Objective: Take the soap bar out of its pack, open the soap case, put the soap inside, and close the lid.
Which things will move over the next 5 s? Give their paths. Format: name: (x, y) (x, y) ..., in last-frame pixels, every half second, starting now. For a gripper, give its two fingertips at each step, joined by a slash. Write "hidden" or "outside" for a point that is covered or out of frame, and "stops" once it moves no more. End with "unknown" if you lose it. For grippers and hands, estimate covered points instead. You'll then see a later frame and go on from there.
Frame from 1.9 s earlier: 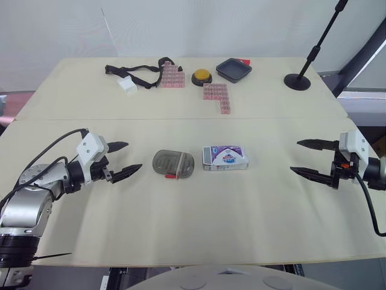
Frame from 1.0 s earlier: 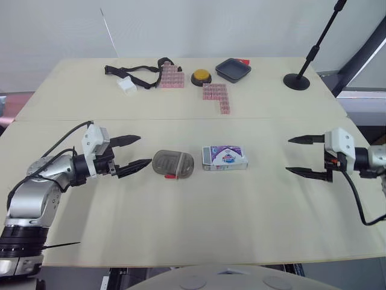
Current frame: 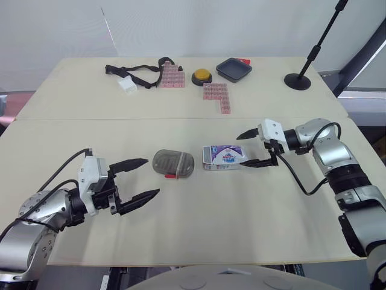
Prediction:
purple and white soap carton: (225, 158) (225, 158) (225, 157) (223, 157) (232, 158) (248, 160) (265, 152) (283, 144) (300, 135) (304, 135) (307, 134)
pink soap bar: hidden hidden hidden (215, 158) (222, 158) (234, 158) (236, 158) (237, 158) stops
left gripper: (148, 160)/(160, 190) (150, 158)/(163, 187) (153, 161)/(165, 189) (153, 160)/(166, 190) (154, 159)/(166, 188) (154, 156)/(166, 185) (155, 158)/(167, 187) (156, 160)/(168, 190) (157, 162)/(169, 192) (157, 158)/(165, 188) (156, 155)/(160, 185)
right gripper: (236, 139)/(239, 163) (237, 144)/(239, 169) (236, 144)/(238, 169) (238, 147)/(236, 165) (248, 149)/(246, 165) (265, 149)/(264, 166) (281, 147)/(277, 160) (296, 145)/(290, 153) (311, 143)/(303, 147) (303, 147)/(295, 160) (294, 152)/(288, 174)

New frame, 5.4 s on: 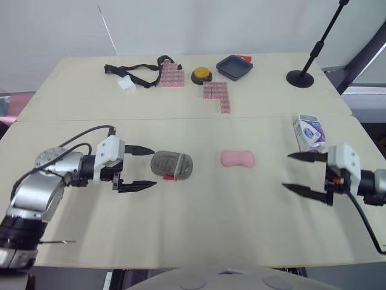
purple and white soap carton: (310, 134) (313, 135) (315, 136) (315, 136) (315, 136) (315, 136) (319, 137) (323, 139) stops
pink soap bar: (239, 158) (241, 159) (242, 159) (242, 159) (242, 159) (242, 159) (244, 159) stops
translucent grey soap case body: (167, 164) (169, 163) (171, 163) (172, 162) (172, 164) (172, 164) (187, 158) (204, 152) (209, 153) stops
translucent rounded soap case lid: (186, 166) (188, 165) (190, 165) (191, 165) (191, 165) (192, 165) (208, 159) (229, 152) (234, 153) stops
grey slotted soap tray: (172, 166) (174, 165) (176, 164) (177, 164) (177, 165) (177, 165) (192, 160) (210, 153) (215, 154) stops
left gripper: (155, 152)/(157, 182) (163, 149)/(160, 177) (169, 145)/(165, 172) (173, 146)/(168, 172) (174, 149)/(169, 176) (174, 150)/(170, 175) (188, 144)/(186, 171) (206, 136)/(205, 167) (210, 137)/(211, 168) stops
right gripper: (287, 156)/(282, 184) (283, 162)/(279, 190) (279, 165)/(276, 194) (277, 163)/(274, 192) (276, 163)/(273, 191) (276, 162)/(272, 191) (262, 155)/(257, 176) (245, 146)/(240, 157) (234, 149)/(235, 155) (229, 152)/(232, 155) (230, 153)/(233, 154)

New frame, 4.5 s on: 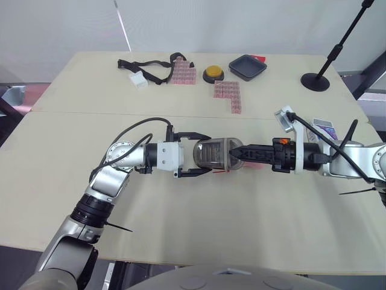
purple and white soap carton: (323, 139) (323, 139) (323, 139) (324, 140) (324, 140) (325, 141) (327, 142) (325, 140) (317, 136) stops
translucent grey soap case body: (210, 154) (210, 152) (211, 153) (207, 155) (206, 154) (206, 153) (206, 153) (203, 151) (197, 148) (196, 155) (195, 150)
translucent rounded soap case lid: (235, 153) (235, 152) (238, 152) (259, 150) (280, 147) (291, 145) (288, 147) (286, 146) (280, 142) stops
grey slotted soap tray: (217, 155) (216, 153) (217, 153) (212, 155) (211, 155) (211, 154) (211, 153) (207, 151) (201, 149) (200, 156) (200, 152)
left gripper: (212, 138)/(212, 169) (210, 137)/(212, 167) (212, 137)/(213, 168) (207, 140)/(207, 170) (206, 139)/(207, 169) (205, 138)/(206, 168) (205, 138)/(206, 168) (201, 137)/(203, 166) (195, 136)/(197, 161) (195, 141)/(194, 166) (194, 138)/(192, 161)
right gripper: (229, 152)/(232, 155) (230, 153)/(233, 154) (234, 153)/(236, 155) (255, 150)/(257, 152) (274, 146)/(277, 149) (283, 144)/(287, 147) (277, 139)/(281, 141) (272, 138)/(275, 150) (271, 152)/(269, 183) (270, 154)/(267, 184) (271, 156)/(268, 187)

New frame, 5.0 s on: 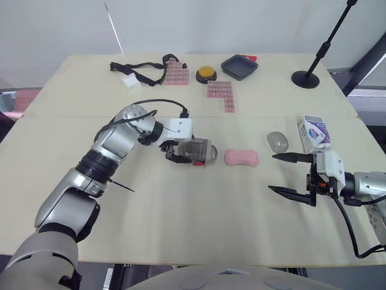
pink soap bar: (241, 158) (241, 158) (241, 158) (240, 158) (238, 157) (239, 157) (239, 157) (239, 157) (229, 155) (207, 155) (204, 156)
translucent grey soap case body: (195, 150) (186, 155) (165, 159) (163, 157) stops
grey slotted soap tray: (200, 152) (205, 160) (204, 161) stops
left gripper: (194, 138)/(192, 161) (186, 142)/(182, 165) (166, 146)/(162, 171) (163, 144)/(159, 169) (170, 135)/(168, 165) (156, 153)/(163, 182) (149, 153)/(156, 182) (146, 148)/(152, 177) (150, 145)/(156, 174) stops
right gripper: (271, 156)/(268, 187) (271, 156)/(268, 186) (273, 156)/(268, 186) (273, 156)/(269, 186) (275, 142)/(272, 172) (253, 138)/(253, 165) (242, 141)/(241, 166) (236, 146)/(234, 167) (226, 148)/(225, 163) (205, 148)/(204, 163) (203, 149)/(202, 163)

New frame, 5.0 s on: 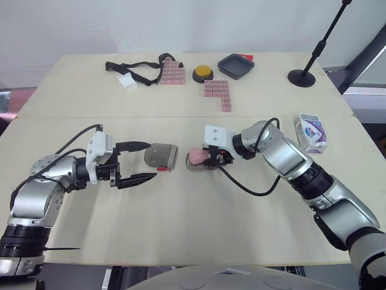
pink soap bar: (204, 156) (205, 160) (205, 163) (206, 162) (208, 160) (212, 160) (209, 159) (212, 159) (212, 159) (212, 159) (208, 159)
translucent grey soap case body: (161, 156) (161, 156) (161, 156) (162, 156) (163, 156) (167, 155) (163, 155) (166, 156) (166, 156) (168, 158) (169, 166)
grey slotted soap tray: (202, 161) (204, 162) (206, 162) (207, 162) (207, 161) (212, 162) (208, 161) (211, 162) (211, 162) (211, 162) (207, 162)
left gripper: (151, 145)/(157, 174) (152, 144)/(157, 173) (152, 143)/(158, 172) (153, 143)/(159, 172) (154, 143)/(160, 172) (156, 144)/(156, 175) (159, 140)/(154, 166) (165, 143)/(160, 167) (168, 144)/(163, 169) (169, 145)/(165, 169) (171, 152)/(167, 178)
right gripper: (203, 149)/(202, 163) (203, 152)/(202, 167) (203, 154)/(202, 170) (202, 149)/(201, 170) (202, 145)/(201, 169) (226, 143)/(224, 171) (264, 158)/(261, 187) (266, 158)/(262, 188) (267, 159)/(263, 188) (266, 161)/(263, 192) (223, 147)/(223, 176)

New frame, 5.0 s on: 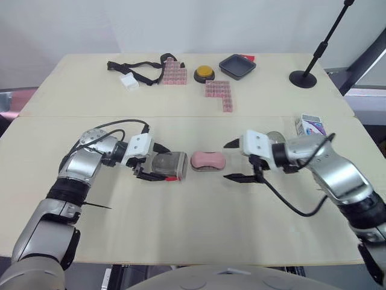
pink soap bar: (208, 159) (208, 159) (207, 160) (213, 161) (218, 160) (218, 158) (213, 158) (215, 157) (215, 158) (213, 161) (213, 161)
translucent grey soap case body: (169, 166) (171, 167) (172, 168) (171, 165) (177, 162) (186, 161) (191, 159) (194, 159) (194, 159) (196, 161) (197, 162)
grey slotted soap tray: (207, 162) (207, 162) (207, 162) (213, 163) (218, 162) (218, 161) (213, 160) (215, 160) (215, 160) (213, 163) (213, 163)
left gripper: (171, 152)/(167, 178) (172, 153)/(169, 180) (173, 154)/(169, 181) (171, 152)/(169, 178) (177, 149)/(176, 175) (186, 147)/(186, 173) (191, 146)/(191, 172) (194, 146)/(194, 172) (194, 147)/(195, 173) (196, 148)/(196, 175) (197, 149)/(197, 175)
right gripper: (223, 147)/(223, 176) (213, 149)/(212, 176) (208, 152)/(206, 173) (214, 153)/(213, 172) (220, 151)/(220, 171) (218, 149)/(219, 169) (213, 149)/(214, 169) (217, 148)/(219, 167) (218, 149)/(220, 168) (219, 151)/(222, 171) (219, 152)/(223, 171)

